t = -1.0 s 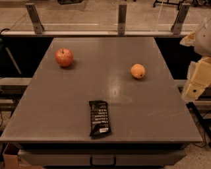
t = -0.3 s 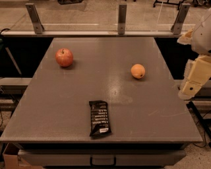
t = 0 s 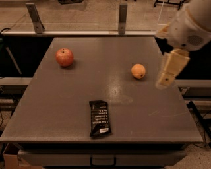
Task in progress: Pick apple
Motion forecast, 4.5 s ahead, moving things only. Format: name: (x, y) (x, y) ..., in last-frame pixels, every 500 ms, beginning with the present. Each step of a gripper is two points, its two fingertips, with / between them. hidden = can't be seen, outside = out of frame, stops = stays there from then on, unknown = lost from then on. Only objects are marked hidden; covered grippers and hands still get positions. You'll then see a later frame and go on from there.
red apple: (64, 58) (64, 58) (64, 58) (64, 58) (64, 58) (64, 58) (63, 59) (62, 58) (64, 54) (75, 49)
robot gripper: (160, 87)/(156, 35) (115, 73)/(112, 23) (92, 68)/(93, 22) (79, 67)/(85, 27) (67, 67)/(78, 32) (58, 64)/(72, 35) (54, 64)/(65, 44) (53, 63)/(60, 50) (55, 58)/(62, 46) (68, 55)/(71, 39)

